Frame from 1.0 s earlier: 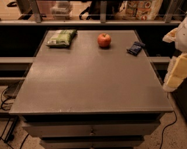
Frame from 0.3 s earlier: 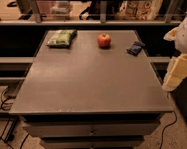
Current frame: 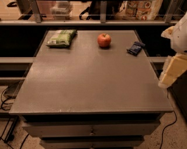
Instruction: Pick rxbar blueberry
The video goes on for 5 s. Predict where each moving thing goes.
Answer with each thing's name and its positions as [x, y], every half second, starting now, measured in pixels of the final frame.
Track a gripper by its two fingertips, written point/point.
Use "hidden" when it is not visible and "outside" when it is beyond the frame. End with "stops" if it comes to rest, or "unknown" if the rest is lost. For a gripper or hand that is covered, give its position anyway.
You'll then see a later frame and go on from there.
robot gripper: [162, 86]/[162, 35] [153, 78]/[155, 32] [147, 72]/[147, 32] [148, 65]/[147, 31] [145, 63]/[145, 31] [140, 60]/[140, 31] [135, 58]/[136, 31] [133, 59]/[135, 34] [132, 60]/[134, 36] [133, 60]/[134, 40] [134, 61]/[134, 44]

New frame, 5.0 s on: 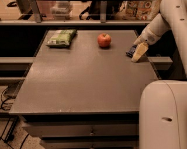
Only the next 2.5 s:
dark blue snack bar: [135, 51] [134, 50] [134, 48] [136, 38] [141, 22] [144, 10]
robot gripper: [134, 61]/[134, 44] [133, 58]/[133, 46] [133, 55]/[132, 44] [136, 45]/[134, 34] [140, 31]/[139, 18] [143, 22]/[142, 7]

